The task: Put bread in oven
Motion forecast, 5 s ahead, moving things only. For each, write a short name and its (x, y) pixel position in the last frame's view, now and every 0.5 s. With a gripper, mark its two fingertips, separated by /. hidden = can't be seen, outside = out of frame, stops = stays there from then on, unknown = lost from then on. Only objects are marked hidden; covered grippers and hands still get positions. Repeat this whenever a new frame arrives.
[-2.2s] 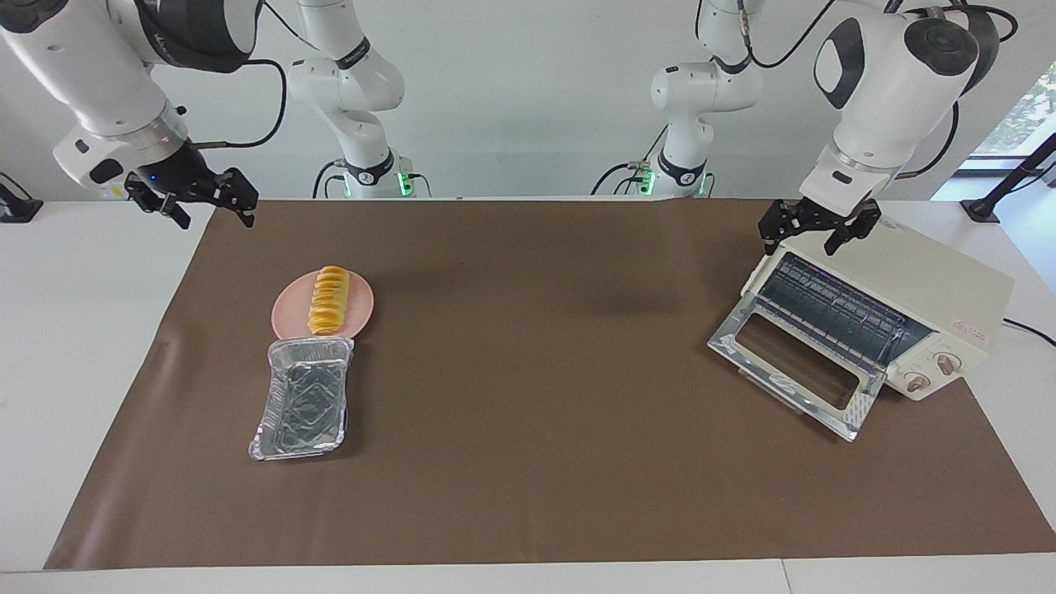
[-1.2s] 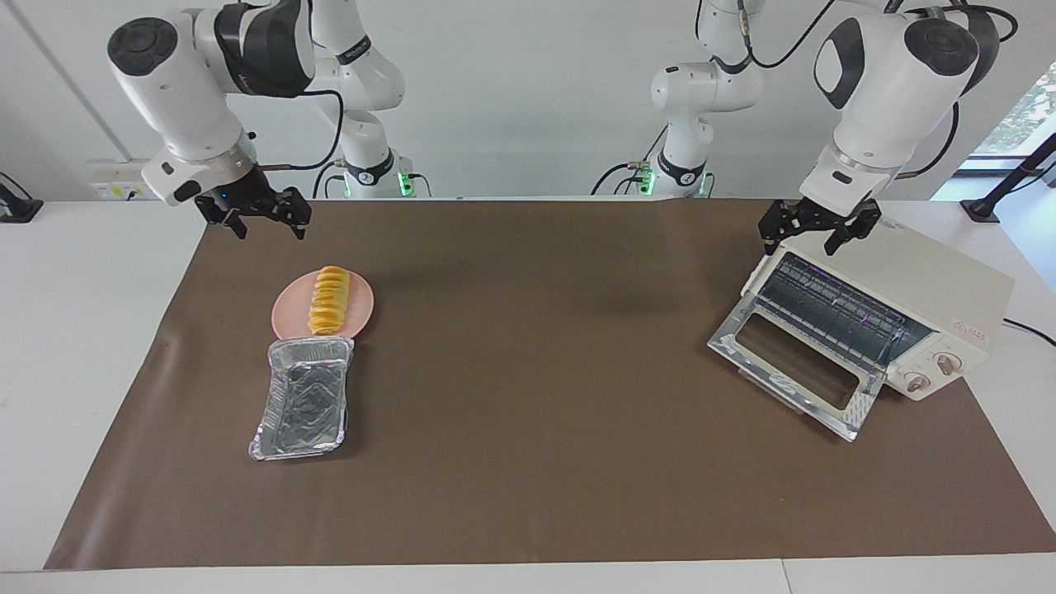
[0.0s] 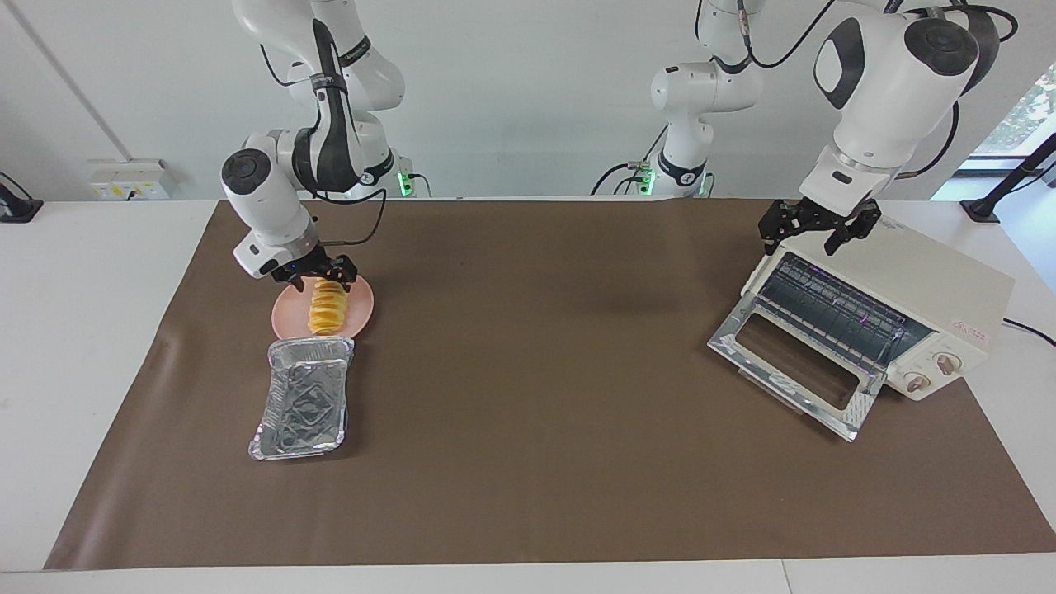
yellow ridged bread loaf: (328, 299) (328, 299) (327, 300) (320, 302) (299, 324) (288, 376) (299, 388) (309, 396) stops
robot's right gripper: (302, 288)/(346, 289) (313, 294)/(350, 294) (324, 296)/(339, 296) (315, 286)/(331, 286) (289, 312)/(307, 312) (285, 369)/(304, 368) (294, 382)/(317, 381) (276, 382)/(326, 380) (237, 387)/(288, 384) (245, 394)/(284, 393) (270, 395)/(272, 395)

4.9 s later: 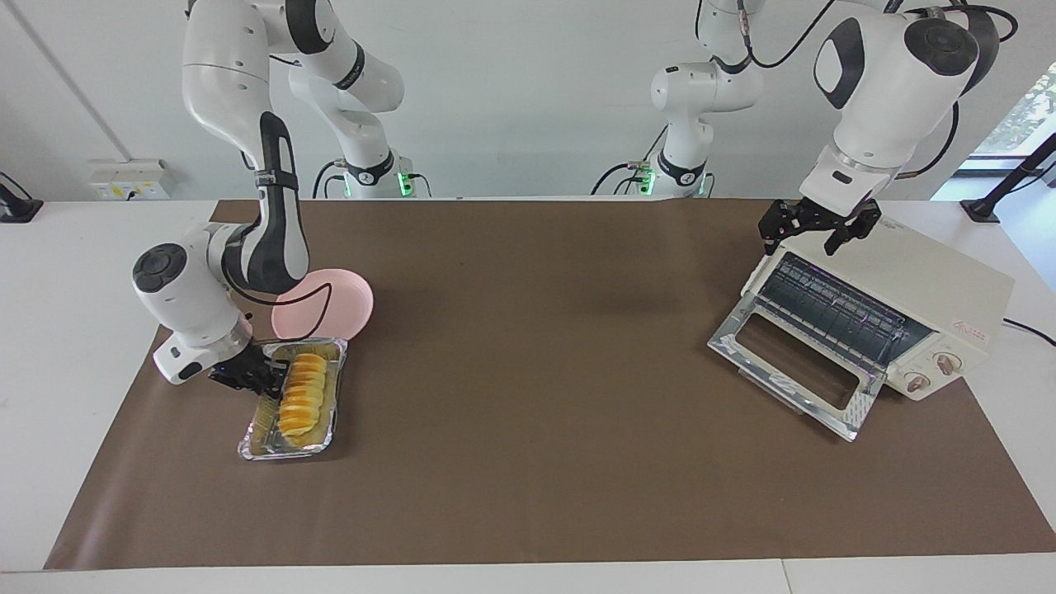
yellow ridged bread loaf: (302, 396) (317, 403) (362, 403) (481, 381) (539, 372) (549, 383) stops
aluminium foil tray: (295, 399) (310, 406) (357, 406) (483, 383) (544, 372) (554, 383) stops
robot's left gripper: (772, 251)/(828, 251) (772, 251)/(828, 251) (772, 251)/(828, 251) (772, 251)/(828, 251) (772, 251)/(828, 251) (773, 251)/(828, 251) (770, 249)/(826, 248) (762, 254)/(815, 250) (669, 305)/(723, 302) (524, 356)/(575, 354) (499, 370)/(549, 369)
robot's right gripper: (266, 395)/(274, 395) (284, 400)/(286, 400) (349, 404)/(350, 404) (469, 367)/(470, 367) (507, 373)/(508, 373) (517, 383)/(517, 383) (504, 382)/(531, 378) (451, 368)/(501, 365) (303, 302)/(361, 301) (231, 236)/(292, 236) (240, 241)/(298, 243)

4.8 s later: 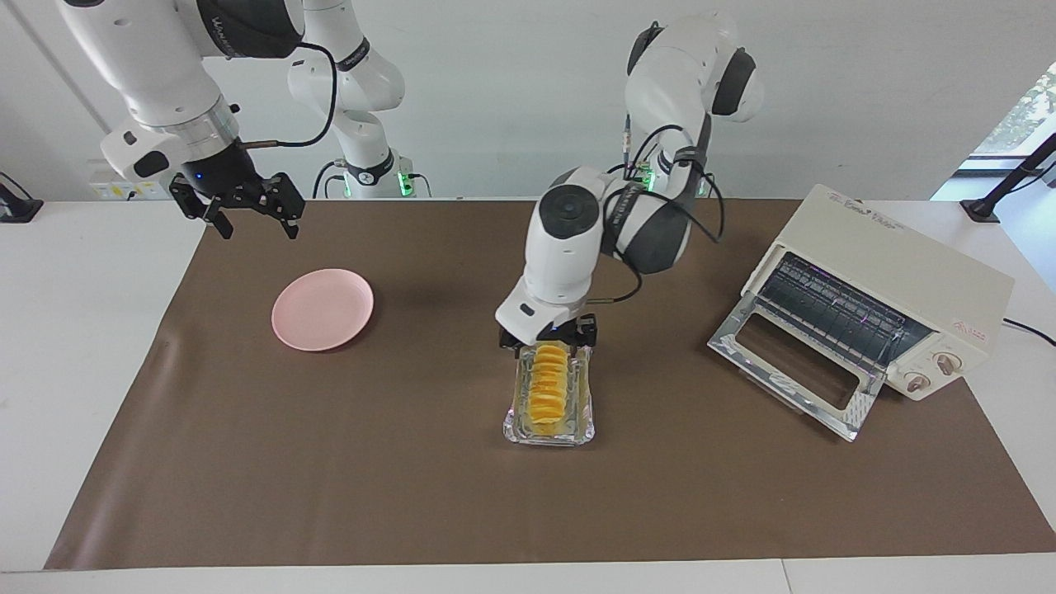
yellow ridged bread loaf: (548, 386) (548, 386) (548, 386) (548, 386) (548, 386) (544, 386) (566, 387) (621, 376) (707, 356) (762, 349) (787, 351)
aluminium foil tray: (549, 388) (549, 388) (549, 388) (549, 388) (549, 388) (548, 389) (574, 390) (632, 373) (718, 351) (770, 343) (793, 344)
robot's left gripper: (496, 364)/(546, 364) (497, 384)/(546, 384) (485, 376)/(533, 377) (482, 373)/(528, 374) (487, 375)/(524, 375) (509, 378)/(511, 378) (532, 379)/(533, 379) (604, 366)/(605, 366) (687, 361)/(688, 360) (731, 362)/(732, 361) (763, 367)/(764, 366)
robot's right gripper: (240, 239)/(298, 240) (215, 242)/(272, 246) (214, 242)/(271, 246) (210, 244)/(267, 248) (210, 245)/(267, 249) (206, 244)/(263, 249) (206, 245)/(264, 247) (209, 247)/(267, 246) stops

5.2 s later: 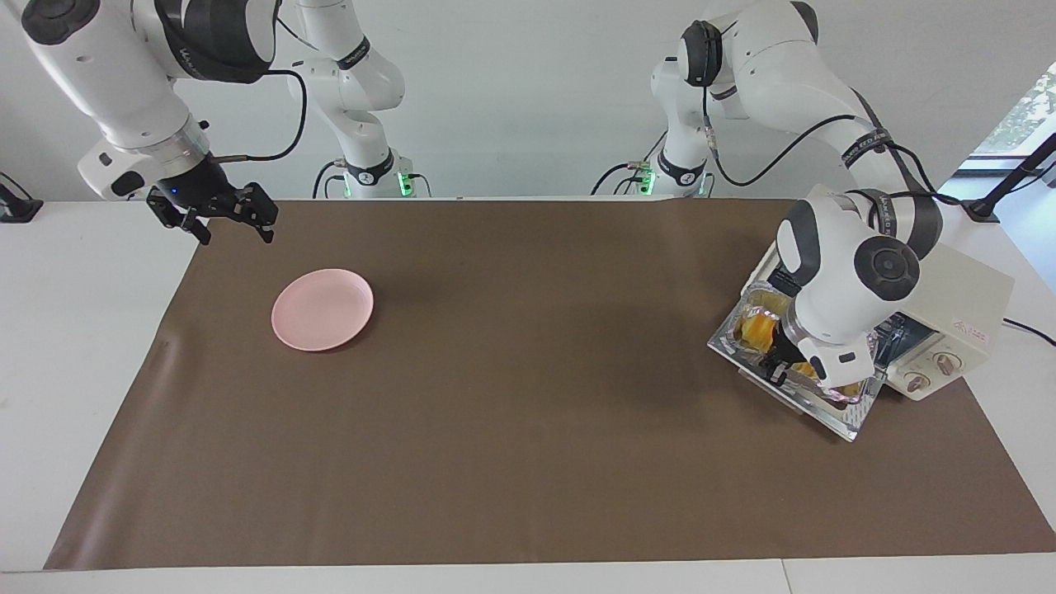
yellow ridged bread loaf: (794, 351) (815, 347) (826, 342) (831, 338) (832, 332) (833, 325) stops
aluminium foil tray: (800, 345) (822, 339) (831, 337) (836, 333) (837, 328) (838, 323) stops
robot's left gripper: (773, 365)/(773, 364) (789, 361)/(790, 360) (799, 357)/(800, 356) (801, 351)/(801, 350) (809, 344)/(810, 343) (809, 337)/(810, 336) (808, 331)/(808, 330) (810, 329)/(811, 328) (801, 341)/(819, 315) (792, 345)/(821, 309) (781, 348)/(812, 313)

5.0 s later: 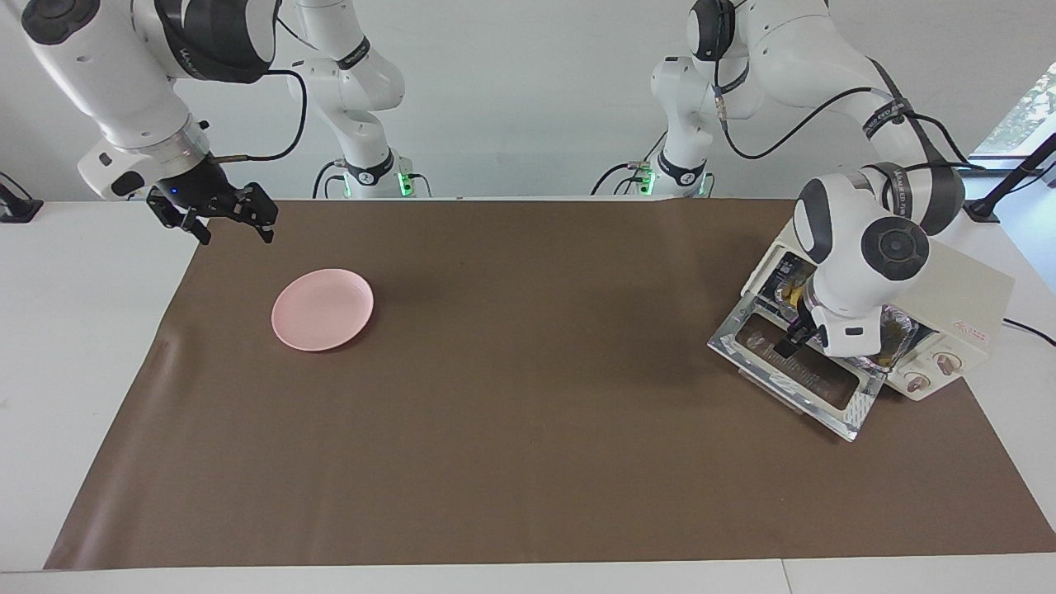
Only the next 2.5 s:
robot's left gripper: (782, 348)/(813, 313) (766, 346)/(805, 317) (775, 296)/(825, 280) (773, 233)/(825, 228) stops

